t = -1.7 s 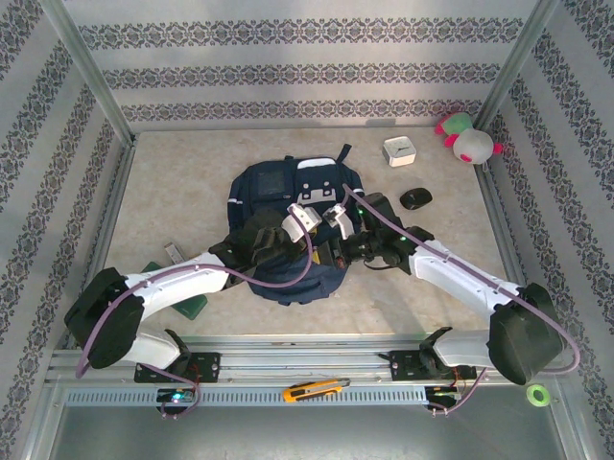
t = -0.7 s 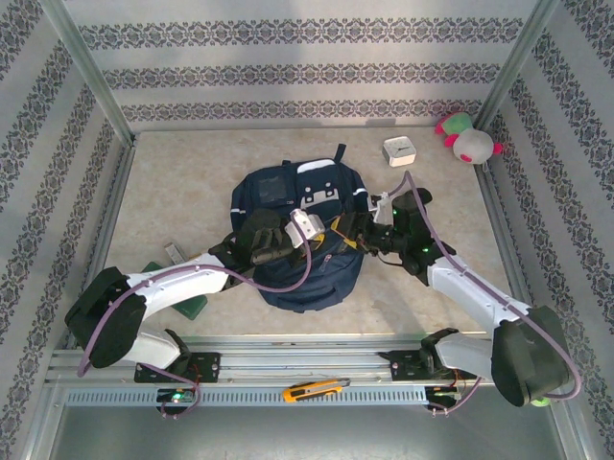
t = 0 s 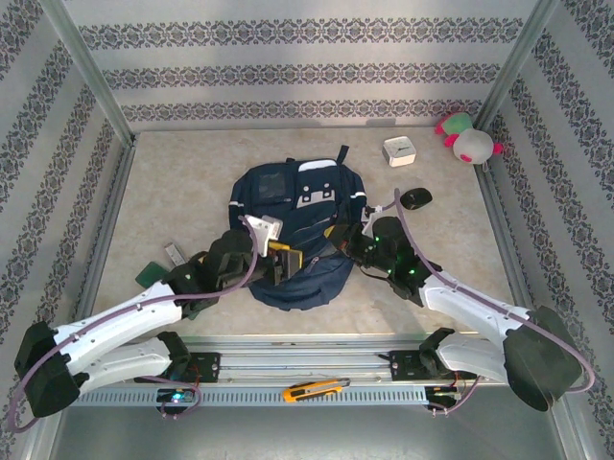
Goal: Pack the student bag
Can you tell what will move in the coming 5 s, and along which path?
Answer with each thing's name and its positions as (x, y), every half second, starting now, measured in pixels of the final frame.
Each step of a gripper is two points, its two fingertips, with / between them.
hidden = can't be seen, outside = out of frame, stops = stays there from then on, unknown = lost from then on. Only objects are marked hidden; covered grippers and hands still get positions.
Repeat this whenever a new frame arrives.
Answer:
navy blue backpack: (297, 231) (296, 230) (297, 229) (306, 229) (314, 229) (316, 229) (316, 229) (319, 226) (321, 225) stops
robot's left gripper: (290, 249)/(301, 254) (294, 267)/(306, 268) (301, 266)/(307, 267) (299, 263)/(299, 263) (264, 258)/(264, 258) (263, 266)/(274, 267) (252, 254)/(265, 254) (241, 254)/(255, 254) (268, 256)/(283, 266) (288, 243)/(302, 260) (298, 244)/(303, 251)
robot's right gripper: (327, 232)/(327, 232) (320, 230)/(320, 230) (320, 230)/(320, 230) (328, 230)/(328, 230) (349, 230)/(349, 230) (360, 223)/(372, 229) (323, 268)/(331, 244) (301, 256)/(301, 250) (312, 213)/(312, 213) (312, 218)/(312, 217) (311, 218)/(311, 218)

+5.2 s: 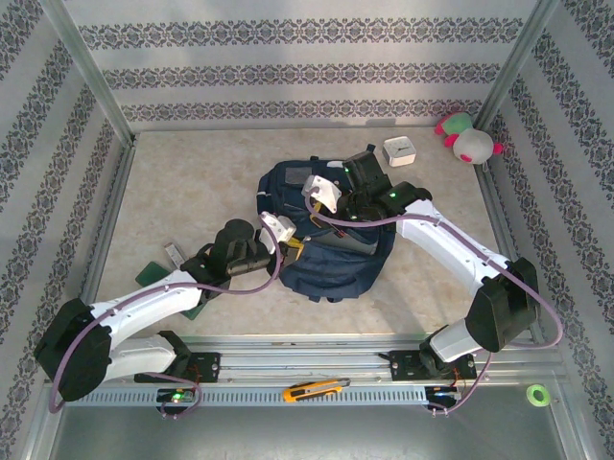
navy blue backpack: (326, 228) (325, 232) (326, 237) (327, 245) (326, 248) (326, 247) (325, 246) (324, 244) (323, 241) (321, 239) (319, 237)
small yellow-orange item: hidden (211, 264) (211, 264) (211, 264) (211, 264) (212, 264) (213, 264) (224, 255) (242, 242) (260, 229) (290, 223)
robot's left gripper: (301, 245)/(301, 245) (274, 229)/(274, 229) (262, 216)/(262, 216) (238, 203)/(259, 207) (190, 237)/(220, 231) (201, 244)/(221, 270) (204, 245)/(213, 272) (206, 250)/(214, 273) (208, 252)/(214, 269) (229, 221)/(239, 241) (286, 238)/(300, 252)
robot's right gripper: (312, 217)/(312, 217) (318, 209)/(318, 209) (320, 224)/(320, 224) (324, 218)/(324, 218) (313, 215)/(313, 215) (313, 215)/(313, 215) (310, 218)/(310, 218) (309, 218)/(309, 218) (310, 218)/(310, 217) (310, 201)/(310, 201) (307, 192)/(307, 191)

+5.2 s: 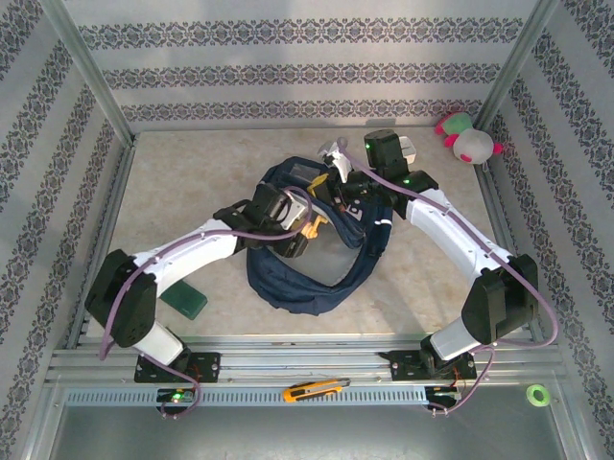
navy blue backpack: (319, 236) (316, 236) (316, 236) (315, 235) (315, 235) (315, 235) (317, 232) (320, 230) (314, 236) (306, 240) (306, 240)
small yellow-orange item: (306, 223) (310, 240) (310, 238) (312, 229) (314, 224) (317, 220) (319, 218) hidden (320, 215) (314, 218) (314, 218)
robot's left gripper: (286, 234)/(302, 244) (274, 226)/(300, 233) (285, 252)/(300, 253) (303, 246)/(311, 245) (323, 226)/(334, 226) (296, 223)/(314, 222) (307, 214)/(327, 213) (320, 214)/(340, 218) (239, 228)/(271, 218) (167, 279)/(196, 254) (156, 312)/(178, 282)

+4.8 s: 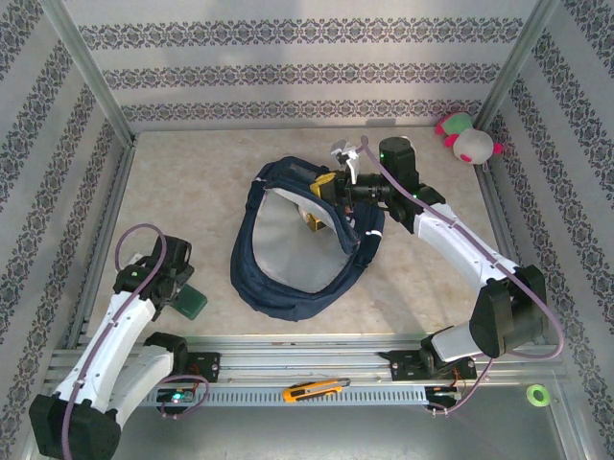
dark green pencil case: (172, 290) (172, 290) (171, 291) (170, 278) (216, 244) (267, 234) (293, 238) (298, 239) (304, 236) (315, 225) (318, 225)
robot's left gripper: (153, 303)/(177, 272) (167, 315)/(189, 286) (176, 313)/(192, 293) (177, 299)/(191, 279) (215, 266)/(234, 251) (264, 259)/(287, 251) (274, 257)/(302, 248) (283, 260)/(299, 253) (297, 262)/(307, 257) (323, 240)/(333, 235) (275, 228)/(292, 220)

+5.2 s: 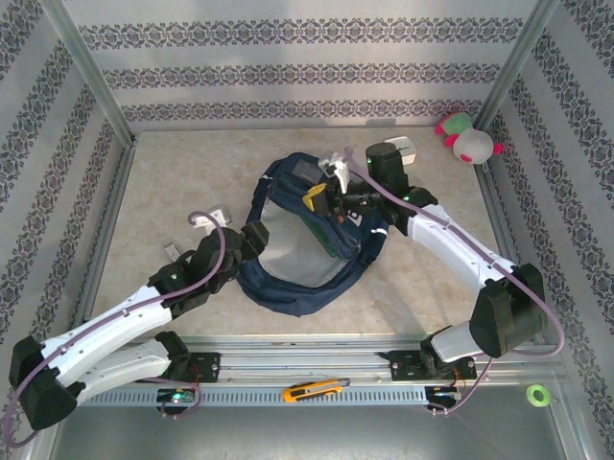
navy blue backpack: (312, 235) (311, 235) (312, 235) (312, 236) (304, 233) (290, 228) (282, 225) stops
robot's left gripper: (244, 234)/(262, 226) (223, 246)/(242, 236) (222, 247)/(244, 236) (242, 235)/(263, 228) (265, 259)/(280, 254) (250, 249)/(271, 249) (216, 253)/(240, 250) (235, 251)/(252, 244) (252, 251)/(259, 247) (251, 257)/(256, 254) (249, 263)/(255, 261)
robot's right gripper: (304, 200)/(304, 200) (279, 271)/(279, 271) (279, 270)/(285, 254) (350, 251)/(365, 255) (343, 238)/(353, 244) (354, 195)/(369, 199) (319, 267)/(329, 249) (313, 299)/(316, 279) (319, 293)/(324, 275) (318, 290)/(324, 272) (313, 287)/(323, 272)

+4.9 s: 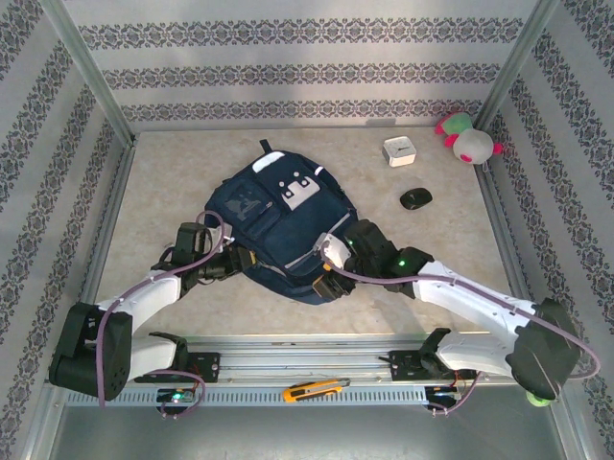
navy blue backpack: (284, 225) (284, 225) (286, 226) (286, 226) (288, 223) (289, 218) (292, 210) stops
robot's left gripper: (251, 261)/(254, 260) (251, 265)/(257, 261) (255, 262)/(255, 262) (259, 260)/(259, 260) (282, 268)/(282, 268) (311, 269)/(312, 269) (291, 256)/(305, 253) (259, 226)/(286, 250) (296, 229)/(299, 263) (312, 214)/(309, 248) (313, 221)/(308, 252)
robot's right gripper: (315, 285)/(324, 269) (298, 279)/(311, 271) (284, 279)/(301, 277) (317, 281)/(332, 286) (314, 269)/(324, 274) (331, 250)/(341, 255) (344, 231)/(356, 237) (348, 220)/(362, 220) (344, 246)/(358, 243) (345, 249)/(359, 245) (345, 251)/(359, 247)

